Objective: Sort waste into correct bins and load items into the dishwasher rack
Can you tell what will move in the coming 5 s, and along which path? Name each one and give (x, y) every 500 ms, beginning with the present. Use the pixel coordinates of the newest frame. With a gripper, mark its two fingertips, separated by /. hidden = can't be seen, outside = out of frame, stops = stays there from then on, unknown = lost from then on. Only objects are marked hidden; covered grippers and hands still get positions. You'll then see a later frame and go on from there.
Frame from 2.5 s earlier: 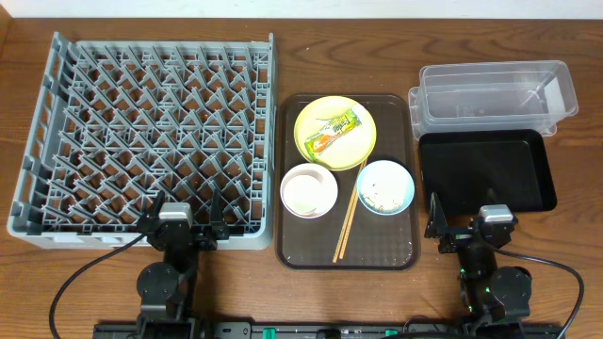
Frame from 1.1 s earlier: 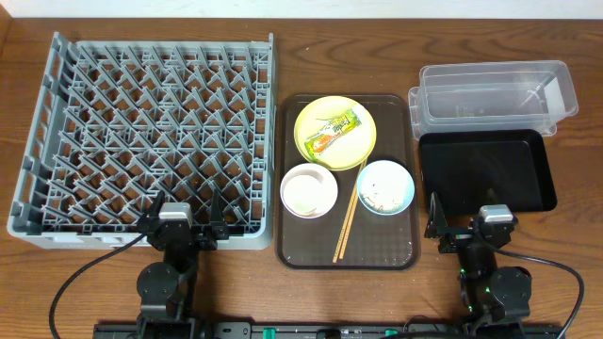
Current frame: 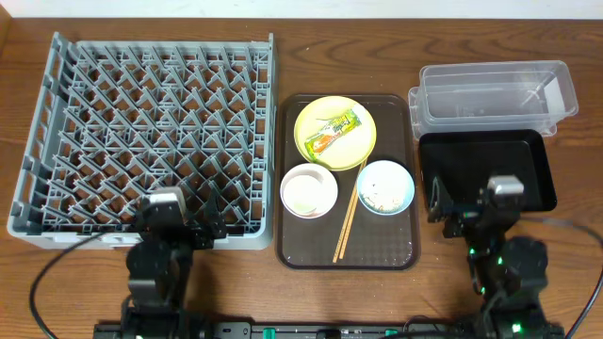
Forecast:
green and orange snack wrapper: (333, 133) (333, 133) (333, 133) (333, 133) (334, 134) (339, 136) (378, 105) (457, 95) (460, 101) stops
crumpled white napkin: (339, 130) (339, 130) (339, 130) (339, 130) hidden (343, 128) (364, 104) hidden (487, 109) stops
robot's right gripper: (438, 176)/(489, 174) (407, 138)/(455, 132) (387, 119)/(430, 109) (336, 115)/(374, 108) (329, 132)/(363, 135) (342, 130)/(342, 130) (388, 80)/(388, 80) (482, 74)/(482, 74) (476, 76)/(495, 89) (417, 121)/(445, 124) (354, 190)/(375, 183)

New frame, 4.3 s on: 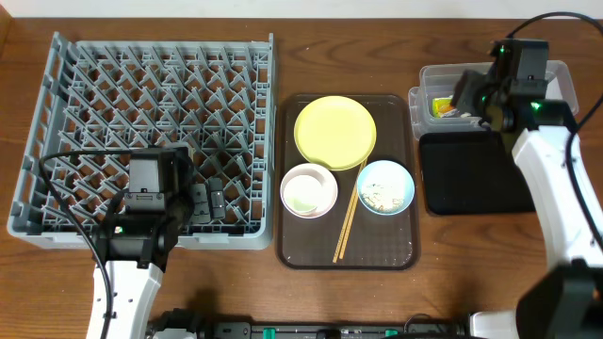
light blue bowl: (385, 187) (385, 187) hidden hidden (389, 187) (392, 182) (410, 166) (437, 161) (449, 170) (470, 169) (490, 164)
rice and food scraps: (383, 194) (383, 194) hidden hidden hidden hidden hidden (446, 175) (461, 185) (473, 192) (484, 193)
robot's right gripper: (458, 87)/(483, 96) (366, 171)/(391, 164) (354, 202)/(368, 197) (360, 205)/(368, 203) (367, 201)/(367, 201) (366, 198)/(366, 198) (390, 156)/(390, 156) (436, 152)/(436, 152) (450, 159)/(450, 159) (478, 158)/(478, 158) (514, 156)/(514, 156)

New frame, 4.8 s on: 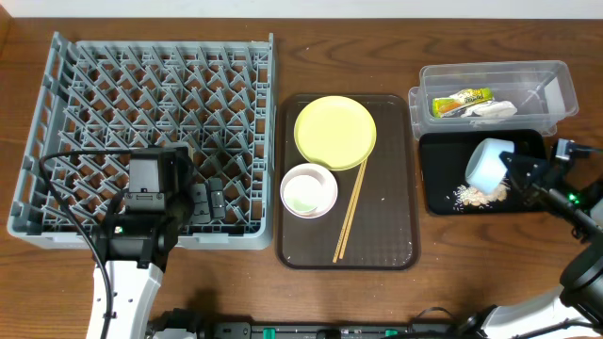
light blue bowl: (489, 165) (493, 162) (496, 159) (481, 154) (487, 153) (490, 150) (449, 132) (371, 109) (344, 106) (344, 117) (341, 128)
rice and food scraps: (481, 193) (487, 192) (493, 191) (497, 189) stops
robot's right gripper: (502, 155)/(502, 155) (538, 157)/(538, 157) (532, 153)/(532, 153) (495, 144)/(495, 144) (502, 142)/(502, 142) (504, 137)/(504, 137) (465, 118)/(465, 118) (364, 113)/(364, 113) (328, 130)/(328, 130) (326, 130)/(326, 130) (324, 155)/(336, 147)

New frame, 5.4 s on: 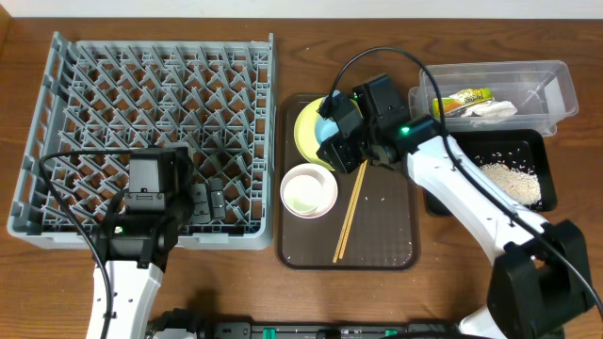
white cup: (304, 193) (304, 193) (311, 193) (310, 187) (316, 168) (321, 148) (327, 129) (319, 135) (324, 132) (298, 131) (215, 148)
robot's left gripper: (168, 192)/(218, 191) (168, 192)/(218, 191) (168, 192)/(218, 191) (169, 192)/(218, 191) (230, 155)/(268, 158) (305, 128)/(318, 135) (324, 132)/(333, 138) (325, 132)/(334, 136) (326, 131)/(333, 135) (289, 129)/(303, 132) (192, 153)/(216, 147)
robot's right gripper: (319, 155)/(334, 144) (312, 186)/(325, 177) (322, 187)/(327, 185) (321, 180)/(321, 180) (355, 126)/(355, 126) (336, 115)/(336, 115) (332, 120)/(332, 120) (321, 126)/(321, 126) (320, 126)/(320, 123) (348, 115)/(351, 114) (374, 142)/(382, 141)

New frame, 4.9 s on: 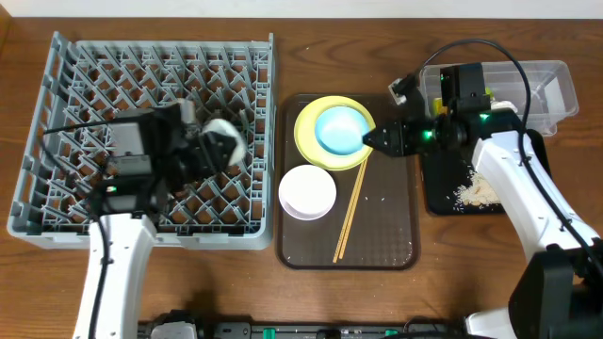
white cup: (224, 142) (179, 169) (186, 183) stops
robot's left gripper: (208, 148)/(230, 143) (165, 177)/(191, 169) (171, 190)/(196, 182) (168, 196)/(206, 184) (163, 173)/(208, 161) (254, 168)/(298, 181) (309, 179)/(347, 201) (325, 200)/(348, 216) (335, 205)/(336, 206) (336, 162)/(337, 163) (270, 80)/(270, 80)
robot's right gripper: (366, 140)/(373, 139) (396, 144)/(406, 143) (398, 144)/(407, 143) (395, 145)/(411, 142) (390, 147)/(416, 142) (408, 152)/(434, 151) (457, 153)/(490, 160) stops

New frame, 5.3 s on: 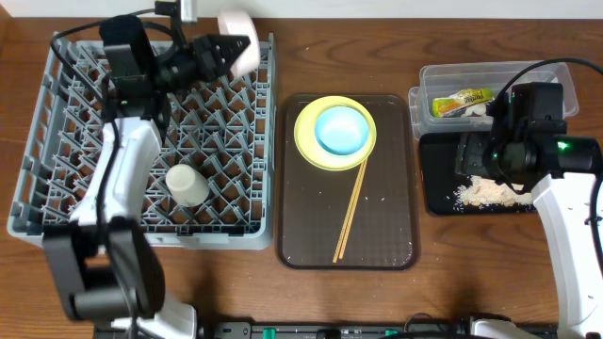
pale pink bowl: (239, 43) (235, 61) (231, 65) (229, 58) (228, 55) (224, 61) (216, 64) (211, 65) stops
robot's left gripper: (245, 35)/(245, 35) (231, 47)/(231, 46) (226, 48)/(226, 48) (225, 40)/(225, 39) (227, 44)/(227, 44) (226, 48)/(226, 46) (213, 67)/(215, 53) (216, 78)/(216, 57) (209, 98)/(219, 76) (260, 102)/(295, 103) (334, 126)/(364, 153)

